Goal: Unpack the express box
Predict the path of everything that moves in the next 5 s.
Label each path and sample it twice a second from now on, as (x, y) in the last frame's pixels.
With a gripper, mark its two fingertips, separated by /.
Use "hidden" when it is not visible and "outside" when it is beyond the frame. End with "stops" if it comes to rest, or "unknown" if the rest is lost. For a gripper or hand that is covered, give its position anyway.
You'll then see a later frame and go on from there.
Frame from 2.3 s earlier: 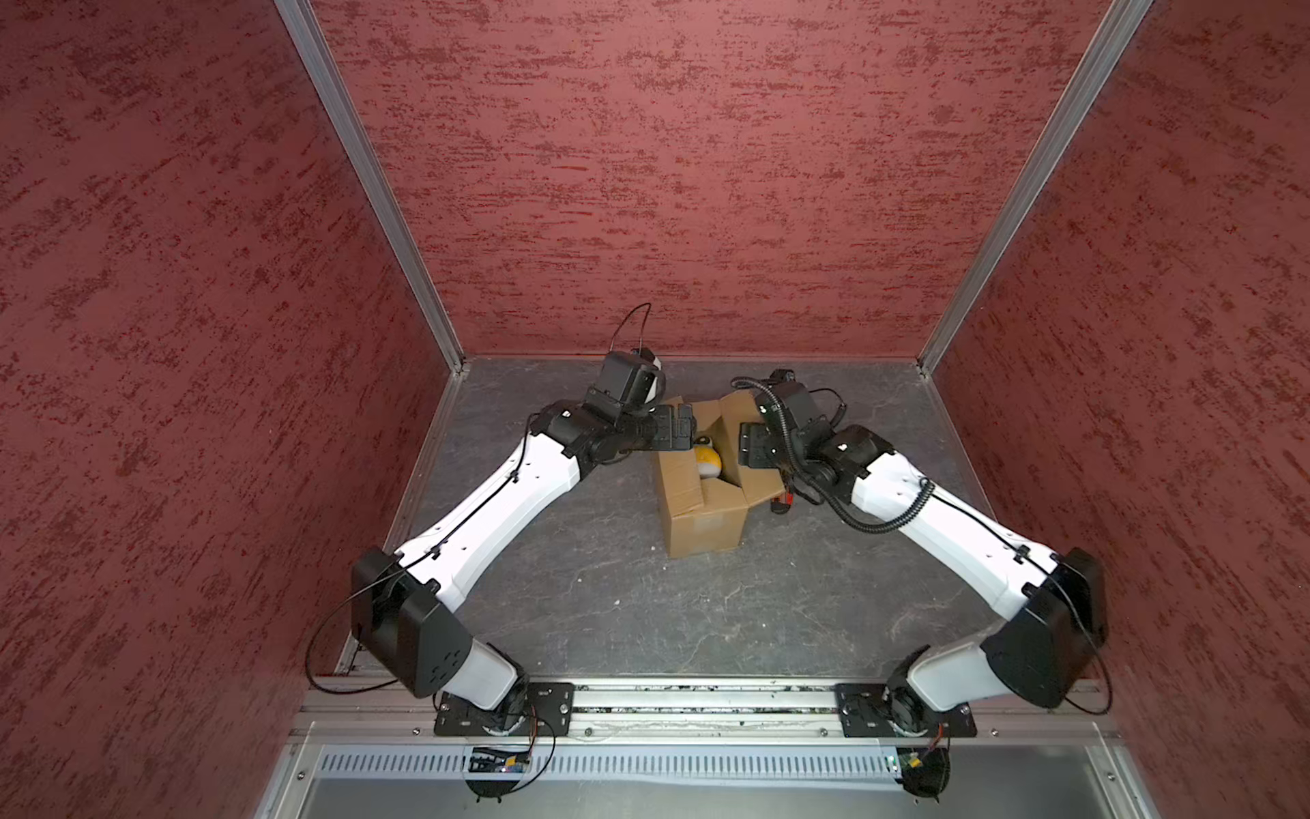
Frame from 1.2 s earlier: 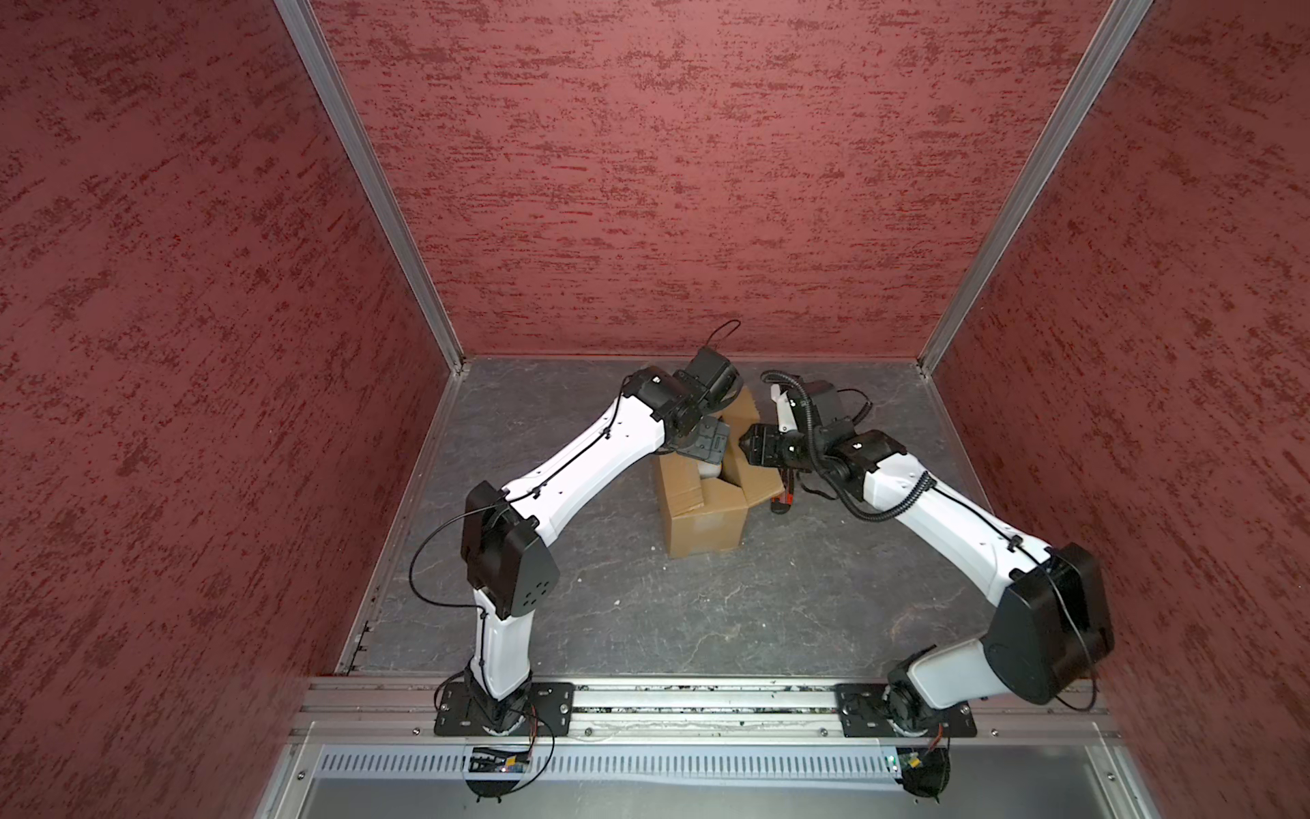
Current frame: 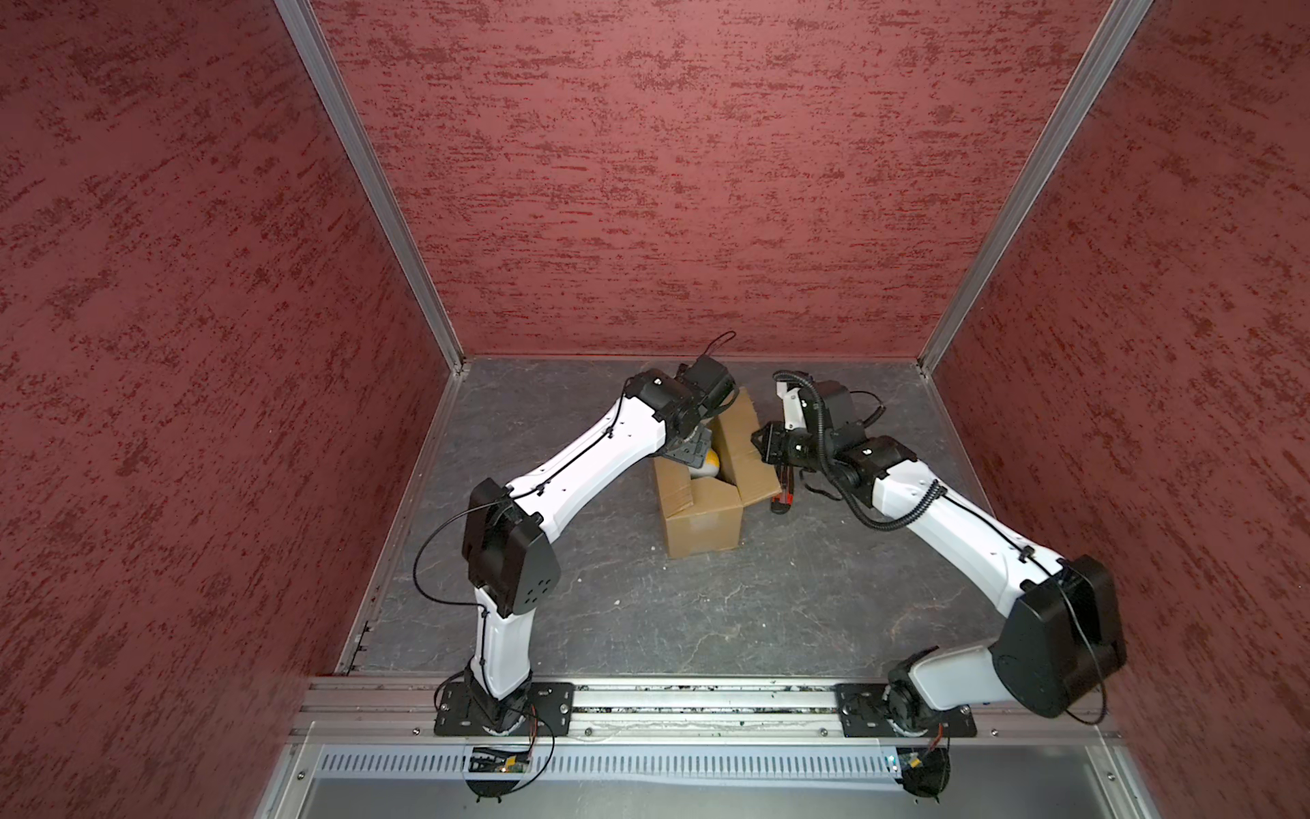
robot's left gripper: (634, 431)/(684, 448) (611, 430)/(664, 444) (581, 447)/(636, 456) (581, 472)/(633, 474) (594, 484)/(644, 479) (603, 491)/(650, 482) (613, 499)/(658, 484) (615, 511)/(661, 495) (602, 507)/(647, 489) (572, 488)/(615, 467) (578, 438)/(608, 422)
robot's right gripper: (753, 437)/(759, 438) (754, 437)/(758, 437) (754, 436)/(758, 437) (750, 441)/(758, 442) (746, 447)/(758, 449) (739, 454)/(757, 456) (728, 463)/(745, 465) (726, 460)/(744, 462) (742, 450)/(766, 452) (755, 445)/(780, 449) (772, 459)/(796, 463)

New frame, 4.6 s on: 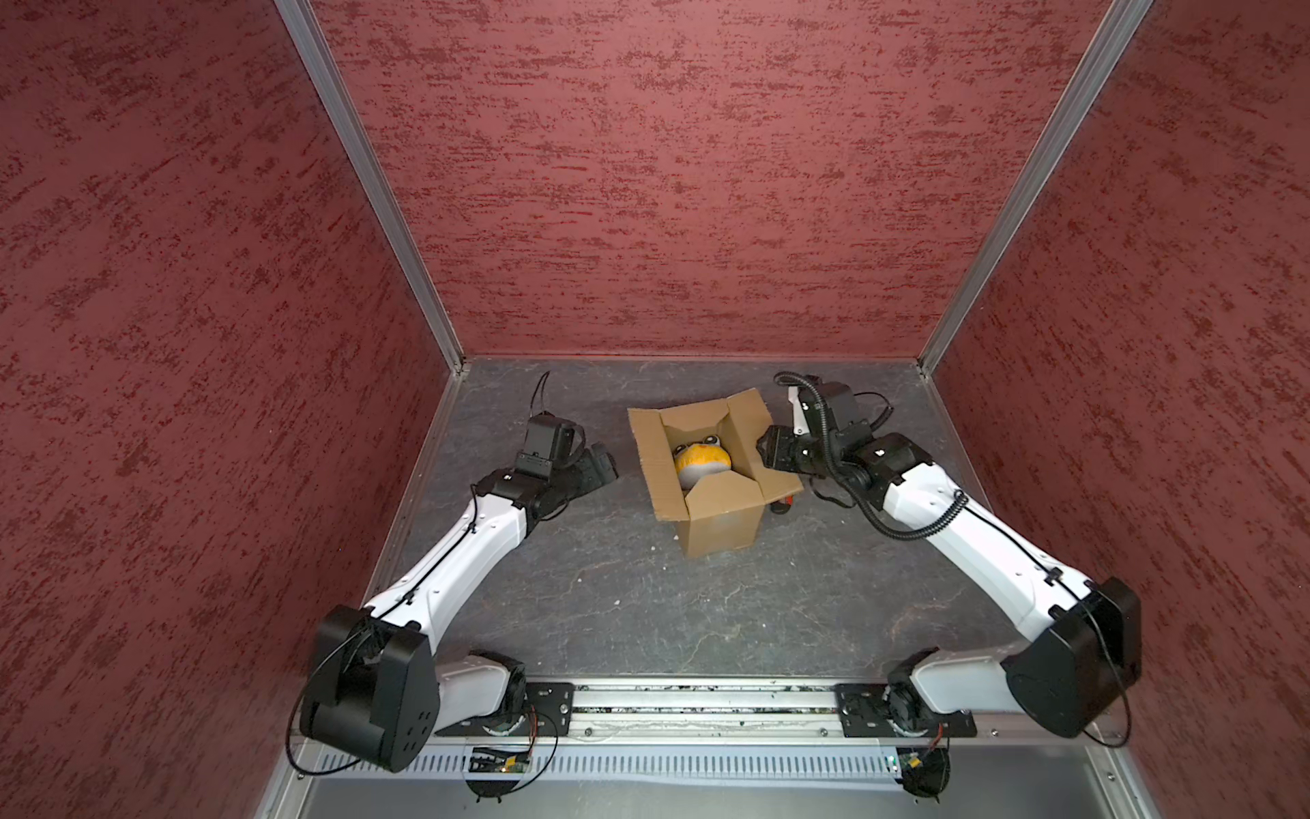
robot's left gripper: (569, 483)/(612, 461) (590, 425)/(610, 414) (624, 389)/(640, 384) (652, 384)/(667, 381) (661, 411)/(675, 409) (648, 427)/(663, 425) (631, 454)/(649, 452) (618, 476)/(637, 473) (611, 482)/(633, 478) (600, 481)/(624, 475) (598, 479)/(621, 472)
robot's right gripper: (757, 445)/(782, 448) (771, 471)/(796, 474) (765, 535)/(789, 537) (742, 533)/(764, 536) (740, 528)/(763, 531) (754, 523)/(778, 527) (767, 517)/(791, 521) (764, 498)/(789, 501) (763, 494)/(790, 495) (767, 493)/(798, 495) (779, 467)/(813, 470)

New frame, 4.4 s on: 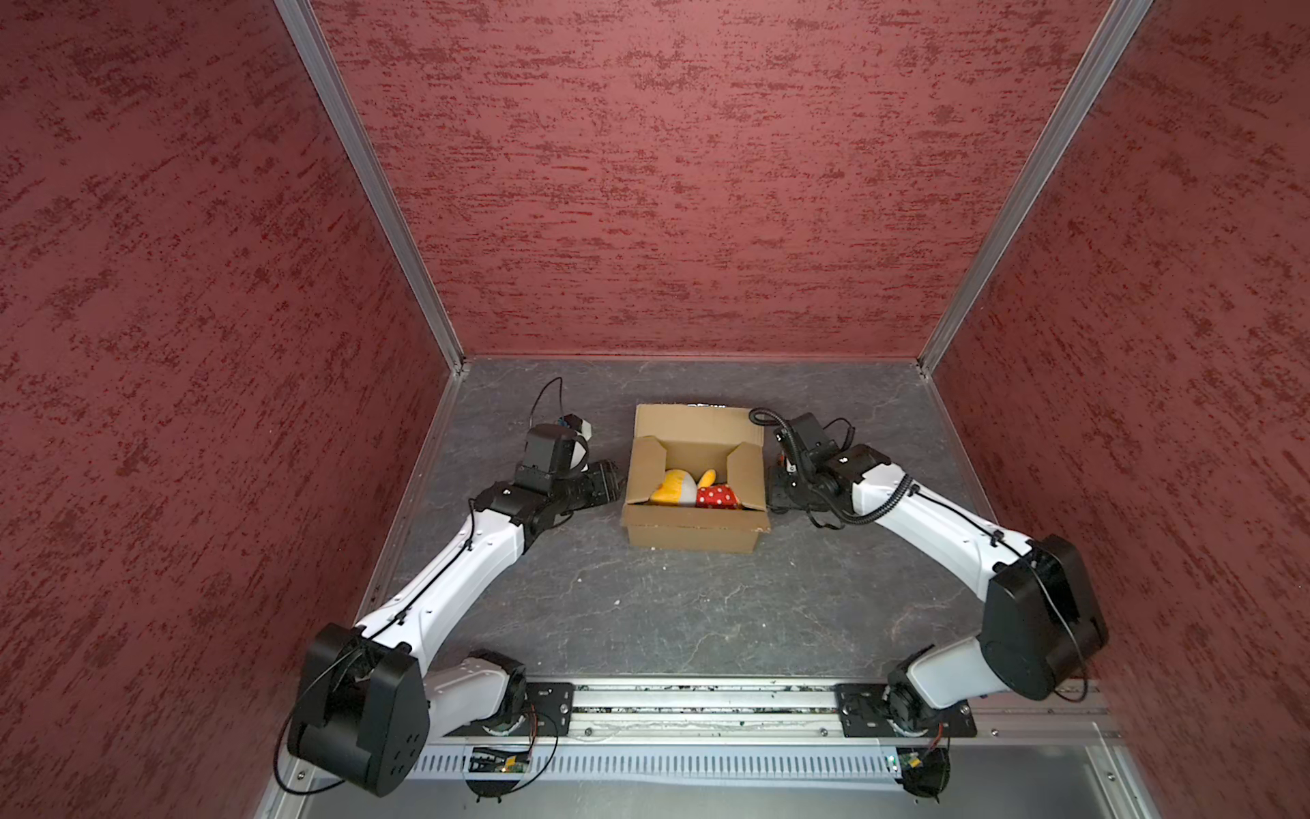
robot's left gripper: (603, 483)/(626, 477) (597, 479)/(621, 472) (602, 472)/(627, 466) (615, 460)/(654, 457) (629, 470)/(677, 476) (629, 465)/(679, 480) (615, 459)/(666, 474) (601, 449)/(654, 463) (576, 450)/(631, 459) (559, 461)/(614, 466) (556, 470)/(610, 473)
robot's right gripper: (766, 493)/(796, 495) (779, 475)/(812, 479) (737, 449)/(776, 447) (729, 460)/(772, 456) (726, 462)/(770, 458) (721, 462)/(767, 458) (722, 464)/(768, 459) (726, 460)/(773, 455) (730, 461)/(777, 456) (736, 455)/(784, 450) (748, 458)/(798, 452)

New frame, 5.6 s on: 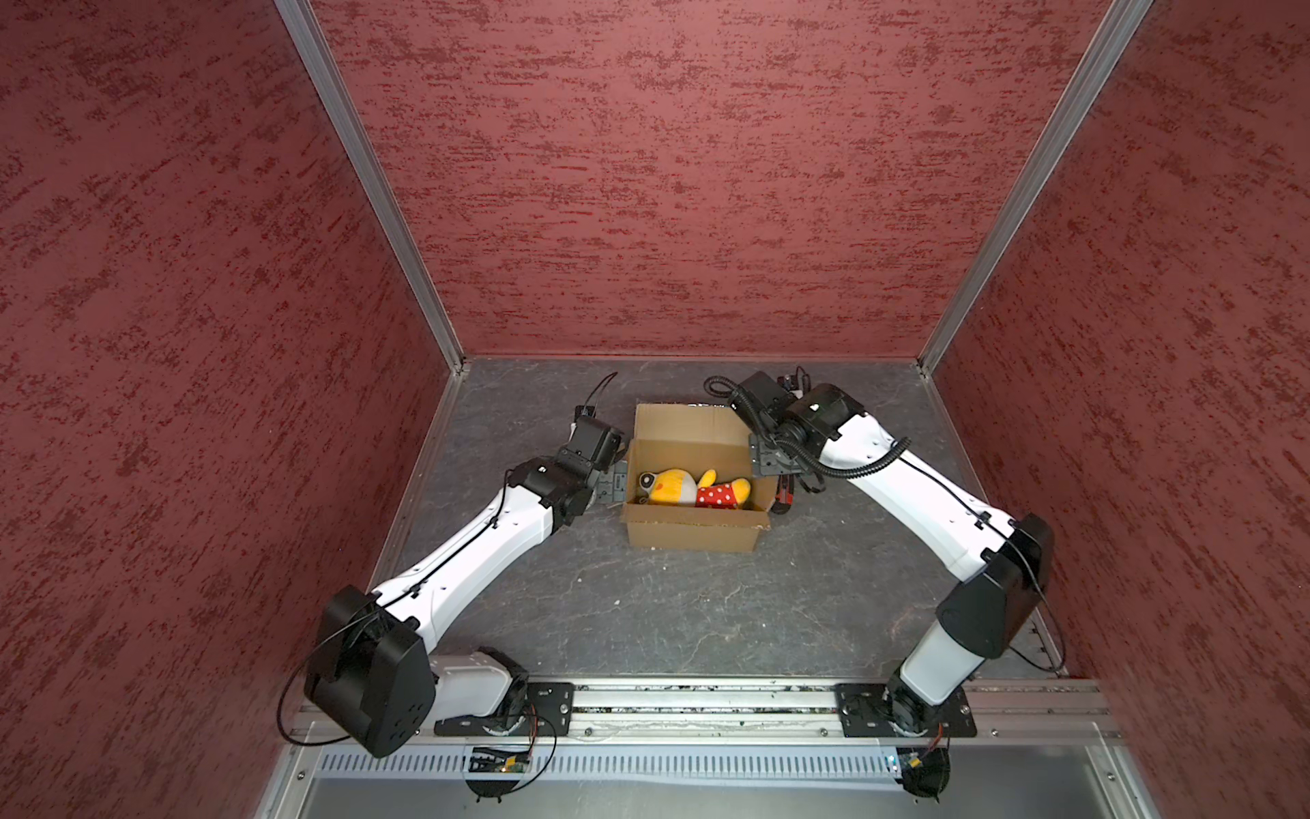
robot's left gripper: (558, 472)/(611, 475) (559, 472)/(612, 475) (562, 482)/(613, 479) (571, 490)/(620, 482) (584, 493)/(628, 483) (586, 489)/(628, 478) (580, 456)/(621, 444) (559, 406)/(601, 392) (535, 429)/(583, 413) (526, 530)/(576, 505) (554, 586)/(596, 555)
robot's right gripper: (771, 458)/(822, 455) (792, 467)/(845, 468) (786, 477)/(836, 481) (778, 480)/(825, 486) (765, 479)/(809, 485) (764, 478)/(808, 484) (772, 472)/(817, 479) (795, 462)/(843, 470) (804, 425)/(848, 436) (790, 407)/(828, 417) (773, 407)/(806, 416)

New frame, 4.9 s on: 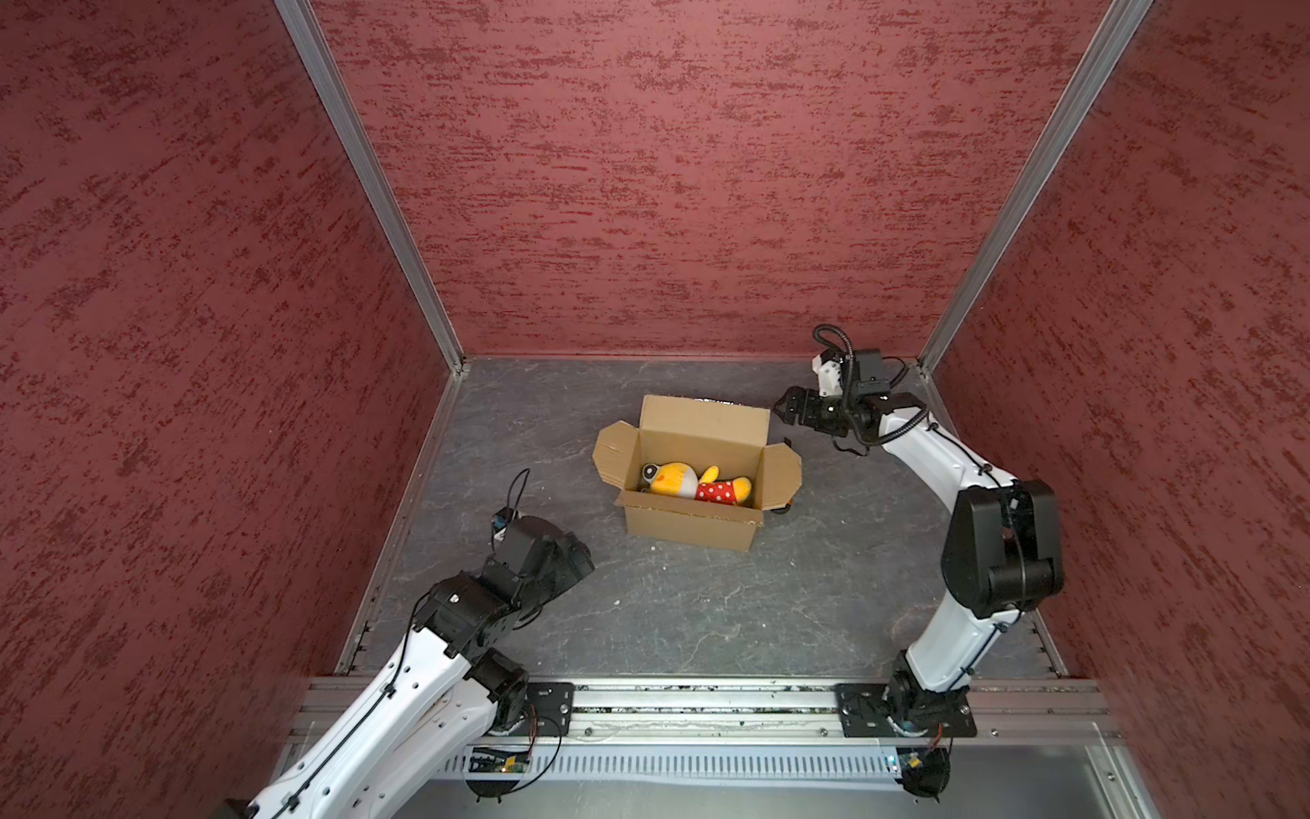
robot's left gripper: (543, 582)/(587, 552) (587, 572)/(623, 541) (604, 553)/(637, 522) (615, 540)/(647, 510) (616, 527)/(646, 498) (614, 517)/(644, 488) (616, 509)/(644, 480) (604, 508)/(632, 479) (587, 502)/(616, 472) (576, 521)/(606, 491) (574, 530)/(603, 499)
robot's right gripper: (775, 407)/(810, 416) (764, 416)/(795, 424) (754, 443)/(784, 449) (752, 456)/(781, 462) (750, 471)/(779, 477) (746, 489)/(775, 496) (749, 495)/(777, 504) (766, 498)/(799, 509) (799, 452)/(843, 460) (759, 394)/(804, 393) (682, 417)/(722, 408)

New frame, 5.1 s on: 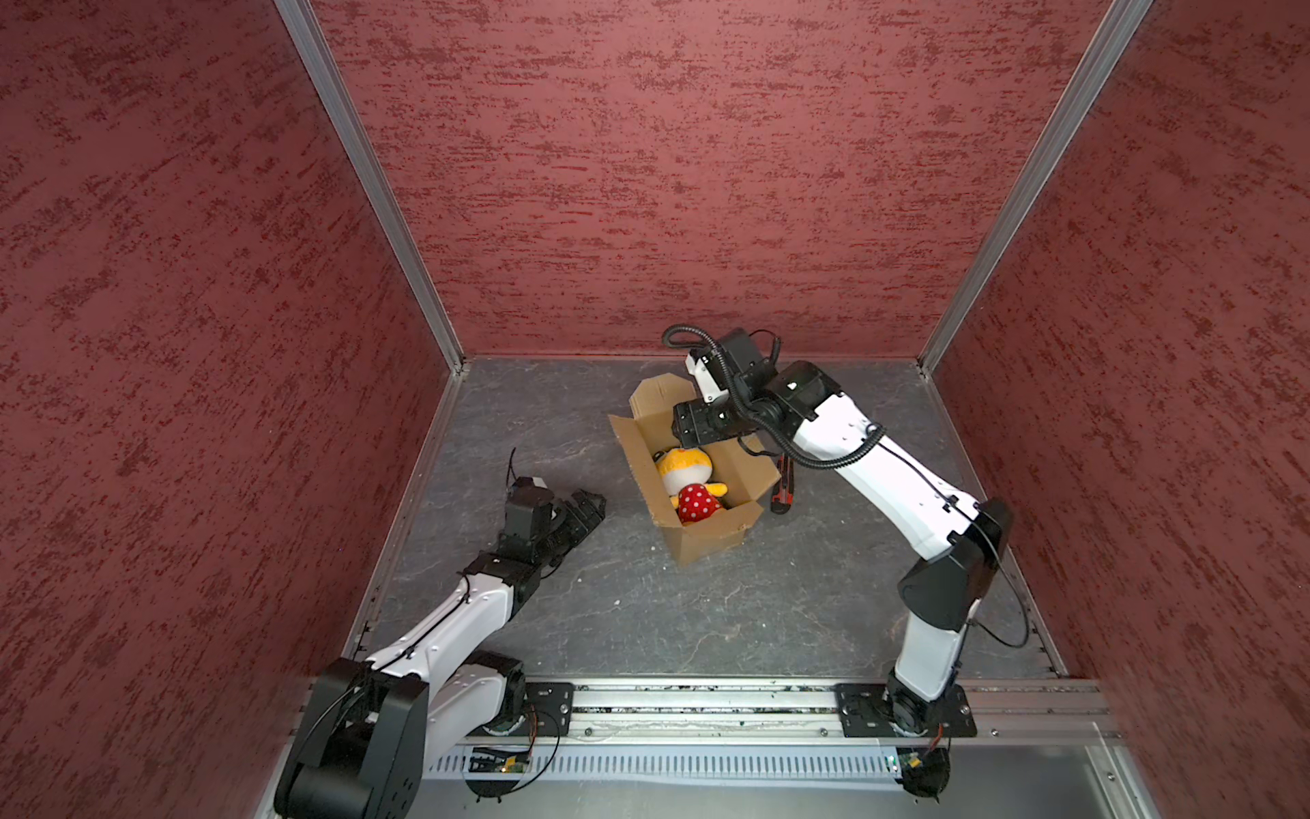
robot's right gripper: (676, 428)/(716, 419) (671, 458)/(710, 450) (670, 472)/(710, 466) (671, 479)/(713, 474) (669, 481)/(710, 477) (669, 498)/(710, 494) (668, 501)/(709, 497) (668, 506)/(708, 501) (667, 507)/(707, 502) (669, 505)/(702, 502) (676, 502)/(686, 501)

